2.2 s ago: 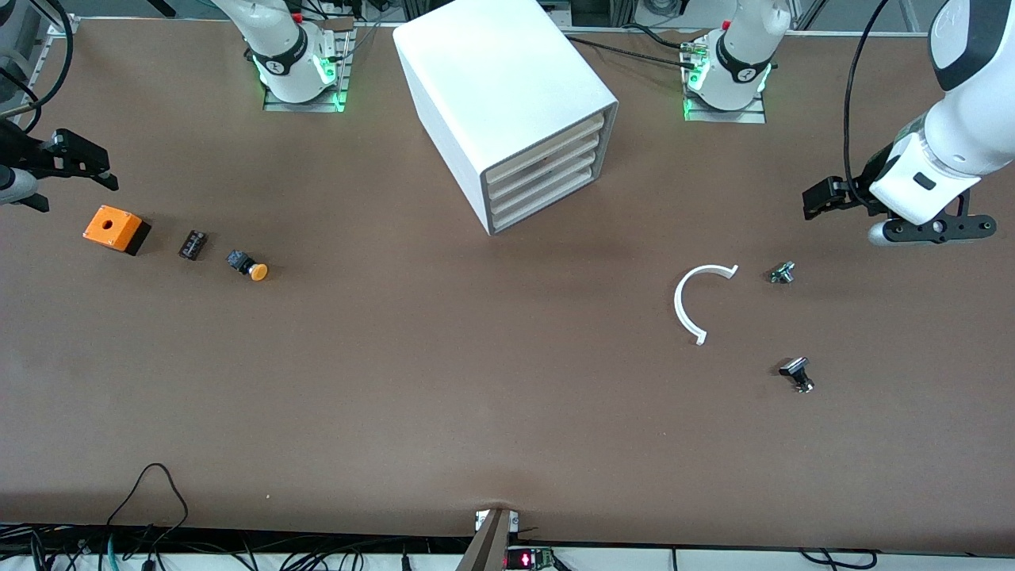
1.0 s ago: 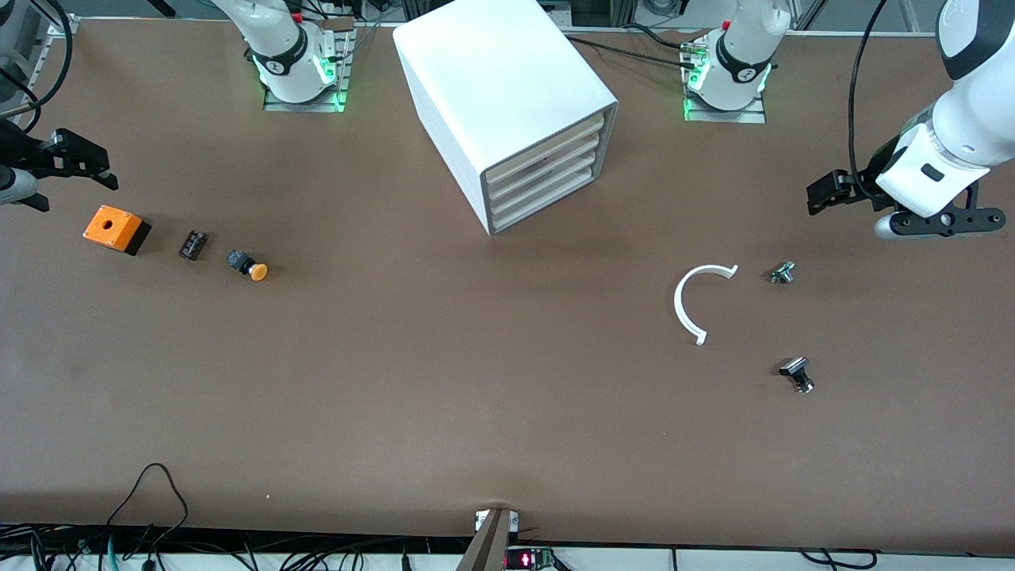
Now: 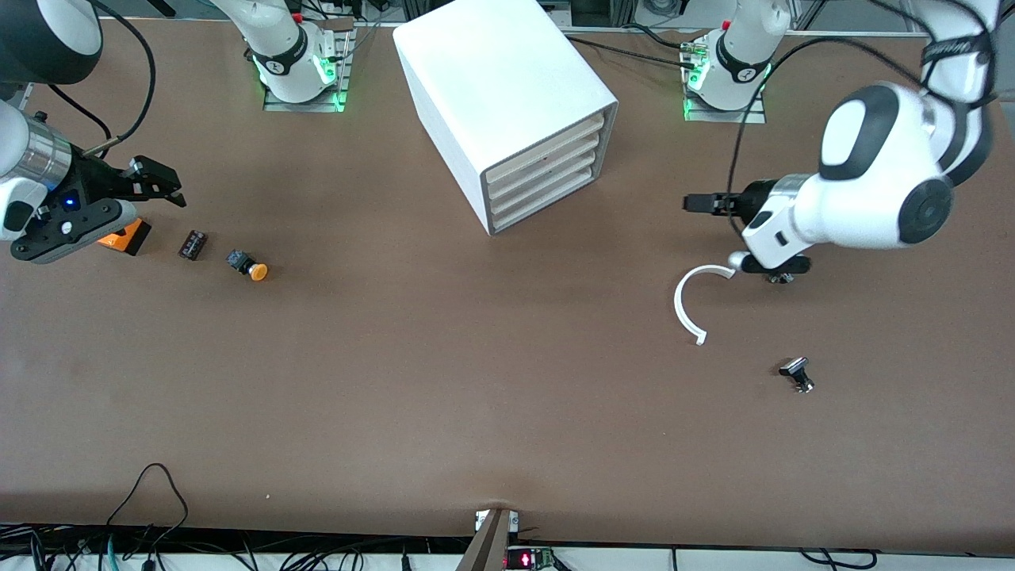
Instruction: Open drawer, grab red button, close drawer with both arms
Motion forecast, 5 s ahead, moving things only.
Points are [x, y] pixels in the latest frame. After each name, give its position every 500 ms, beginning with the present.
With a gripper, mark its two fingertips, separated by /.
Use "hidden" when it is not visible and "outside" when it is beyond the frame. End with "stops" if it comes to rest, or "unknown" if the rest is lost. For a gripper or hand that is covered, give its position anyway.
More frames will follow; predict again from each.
white drawer: [517, 114] [517, 114] [517, 114] [517, 114] [517, 114] [517, 114] [520, 118] [540, 150] [555, 174] [568, 195] [571, 200]
red push button: hidden hidden hidden hidden hidden hidden hidden [553, 193] [569, 217] [583, 239] [587, 244]
robot's left gripper: [688, 203]/[731, 205] [622, 189]/[652, 194] [569, 172]/[595, 180] [565, 157]/[586, 168] [553, 147]/[571, 158] [556, 149]/[562, 152] [559, 153]/[564, 156] [586, 187]/[590, 189] [601, 210]/[605, 213] [611, 228]/[620, 232] [673, 249]/[700, 258]
robot's right gripper: [123, 229]/[179, 203] [186, 251]/[238, 218] [251, 267]/[293, 224] [346, 277]/[360, 224] [441, 257]/[433, 207] [471, 261]/[457, 212] [488, 258]/[472, 210] [499, 254]/[481, 206] [515, 255]/[498, 209] [538, 253]/[520, 209] [563, 245]/[543, 204]

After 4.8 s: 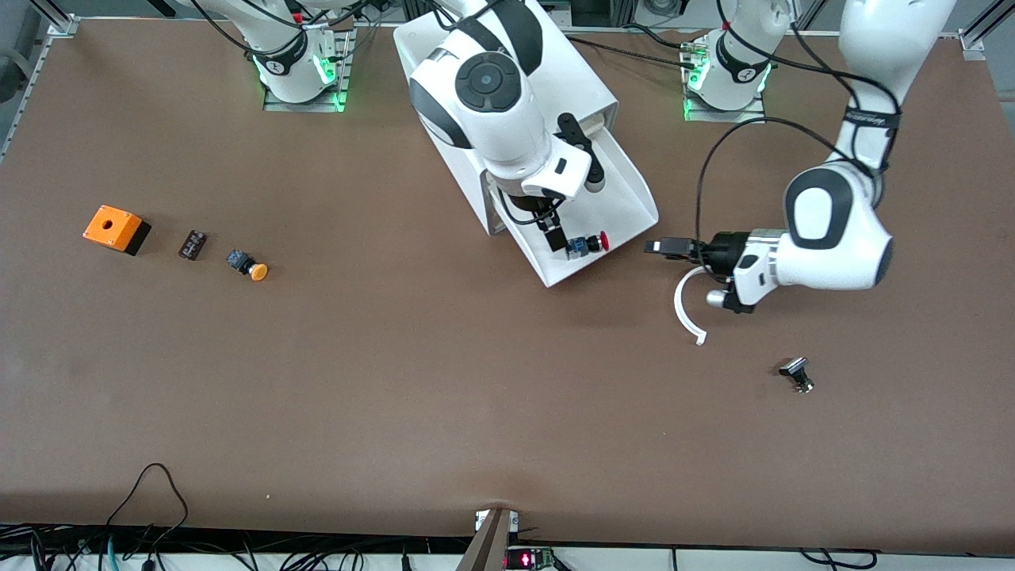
red push button: [587, 244] [587, 244] [587, 244] [587, 244] [587, 244] [586, 242] [586, 240] [589, 237] [574, 249] [510, 281] [429, 306]
robot's left gripper: [644, 247]/[663, 254] [732, 243]/[770, 253] [813, 221]/[867, 232] [859, 214]/[922, 223] [876, 210]/[941, 216] [879, 201]/[944, 203] [881, 204]/[945, 201] [880, 210]/[944, 206] [867, 211]/[931, 209] [867, 211]/[932, 209] [848, 209]/[913, 209]
robot's right gripper: [556, 245]/[537, 203] [568, 246]/[548, 207] [579, 254]/[560, 216] [578, 264]/[560, 227] [584, 256]/[566, 220] [582, 255]/[571, 232] [586, 249]/[579, 234] [586, 249]/[580, 237] [585, 251]/[582, 236] [488, 314]/[493, 298] [420, 329]/[429, 316]

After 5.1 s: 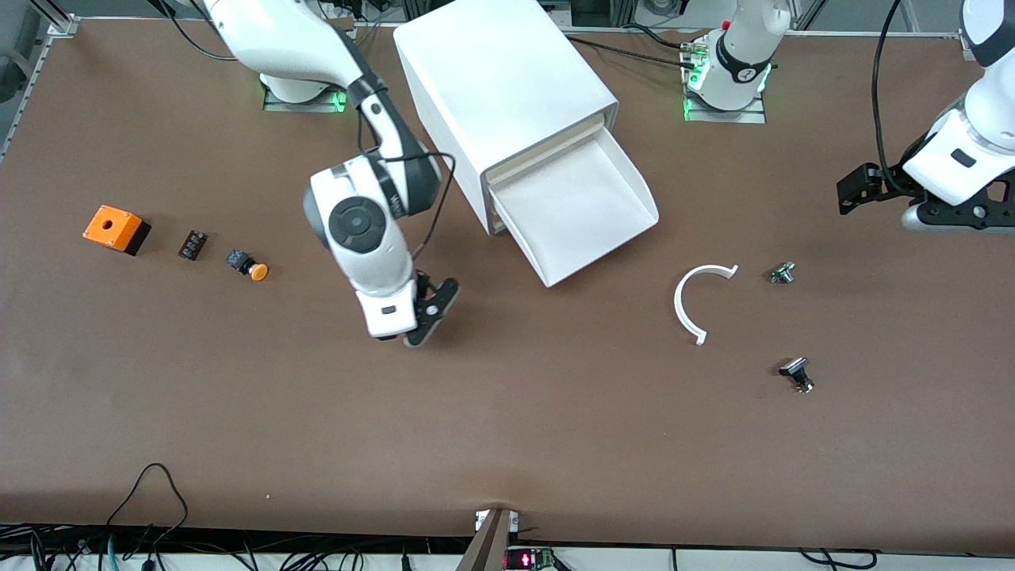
white drawer: [571, 200] [571, 200] [571, 200] [571, 200] [571, 200] [571, 200] [570, 199] [561, 187] [541, 154] [522, 122] [517, 114]
red push button: [414, 311] [340, 306] [331, 271] [326, 262] [314, 270] stops
robot's left gripper: [844, 209]/[908, 210] [809, 221]/[872, 227] [799, 228]/[860, 233] [754, 231]/[810, 224] [684, 268]/[730, 253] [639, 282]/[680, 266] [616, 287]/[657, 275] [584, 258]/[624, 248] [548, 213]/[588, 202] [534, 195]/[573, 183] [546, 200]/[585, 186]
robot's right gripper: [404, 330]/[414, 317] [325, 316]/[338, 306] [330, 265]/[341, 255] [314, 263]/[325, 252] [306, 275]/[316, 264] [292, 292]/[320, 263] [254, 298]/[292, 259] [231, 301]/[275, 260] [213, 253]/[269, 230] [90, 243]/[152, 235] [23, 230]/[94, 221]

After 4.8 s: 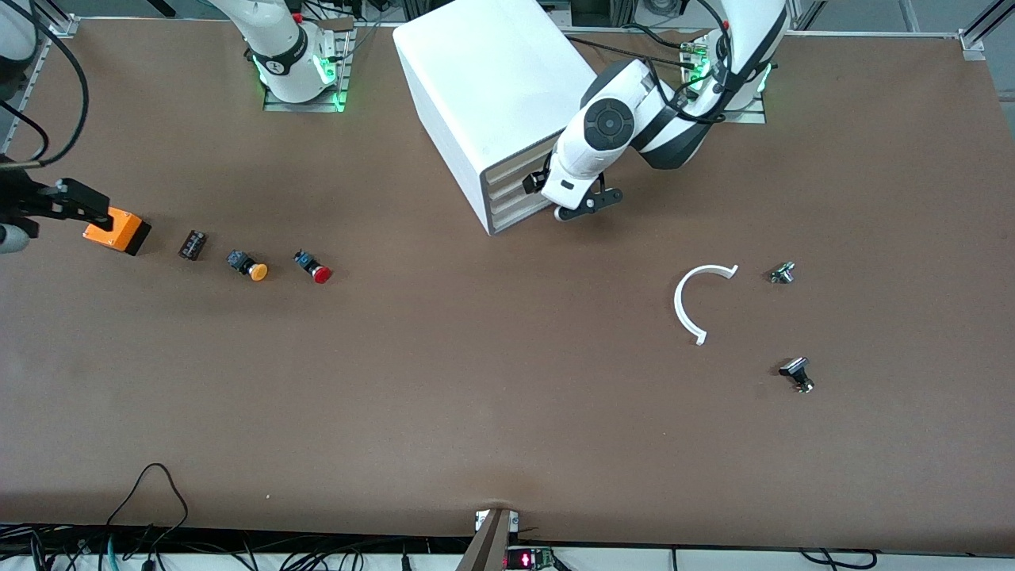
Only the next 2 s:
robot's left gripper: [534, 188]/[573, 175] [615, 246]/[656, 232] [732, 235]/[782, 226] [821, 214]/[880, 211] [824, 205]/[884, 202]
robot's right gripper: [42, 232]/[111, 226] [24, 227]/[95, 217] [28, 210]/[97, 199] [29, 208]/[98, 197] [27, 194]/[94, 180]

